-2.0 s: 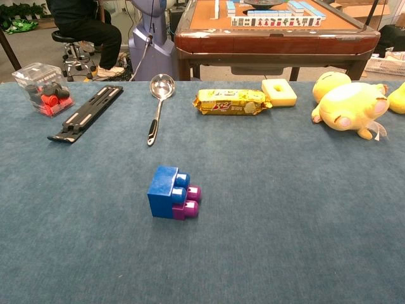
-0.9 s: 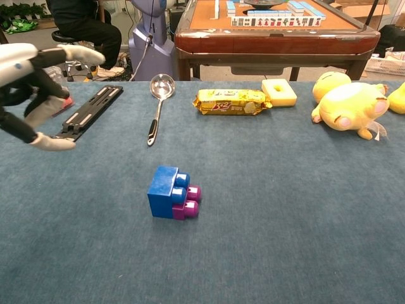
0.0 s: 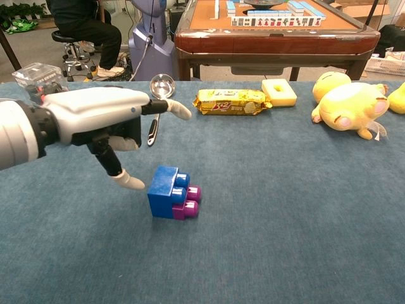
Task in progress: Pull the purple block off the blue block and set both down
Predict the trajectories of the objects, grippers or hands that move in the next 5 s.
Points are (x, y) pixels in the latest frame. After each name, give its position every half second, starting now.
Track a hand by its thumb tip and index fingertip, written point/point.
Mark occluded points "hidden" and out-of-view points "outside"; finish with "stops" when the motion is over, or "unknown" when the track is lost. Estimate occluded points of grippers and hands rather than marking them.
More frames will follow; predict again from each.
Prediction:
blue block: (168, 193) (168, 193) (168, 193) (168, 193) (168, 193) (169, 191) (170, 189) (169, 188) (166, 187) (159, 164) (173, 136)
purple block: (187, 202) (187, 202) (187, 202) (187, 202) (187, 202) (188, 201) (188, 201) (187, 200) (184, 199) (180, 173) (197, 139)
left robot hand: (144, 186)/(190, 117) (149, 198)/(191, 137) (153, 203)/(192, 150) (158, 205)/(192, 158) (162, 205)/(191, 164) (163, 205)/(186, 168) (162, 204)/(183, 169) (161, 204)/(181, 169) (159, 202)/(178, 168) (153, 180)/(170, 141) (171, 149)/(178, 111)

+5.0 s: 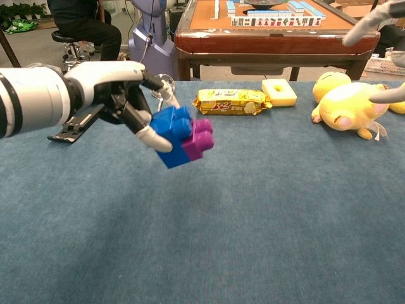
blue block: (173, 136) (194, 112) (208, 95) (209, 94) (210, 95) (209, 96) (199, 111) (184, 148) (181, 181) (180, 192) (181, 193)
purple block: (197, 139) (219, 111) (235, 93) (237, 92) (237, 93) (236, 95) (250, 96) (282, 115) (294, 150) (284, 163) (280, 162)
left robot hand: (171, 149)/(178, 111) (193, 123)/(192, 85) (210, 106)/(204, 69) (213, 105)/(206, 67) (214, 106)/(207, 68) (213, 108)/(207, 70) (200, 123)/(196, 85) (182, 162)/(188, 123) (176, 198)/(188, 158) (173, 210)/(188, 170) (156, 200)/(181, 142)
right robot hand: (371, 99)/(344, 43) (310, 88)/(287, 43) (271, 92)/(253, 55) (247, 101)/(235, 67) (239, 106)/(226, 73) (233, 108)/(226, 75) (248, 109)/(240, 78) (283, 130)/(271, 98) (298, 166)/(283, 136) (298, 180)/(277, 144) (313, 163)/(285, 107)

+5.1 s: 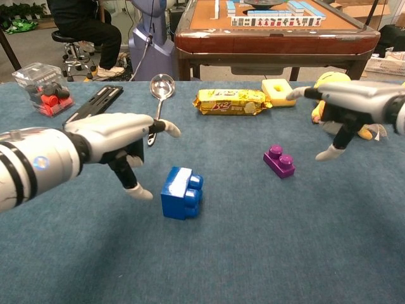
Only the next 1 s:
left robot hand: (152, 198)/(179, 135) (25, 144)/(47, 77) outside
right robot hand: (317, 158)/(287, 98) (390, 119)/(376, 60) outside

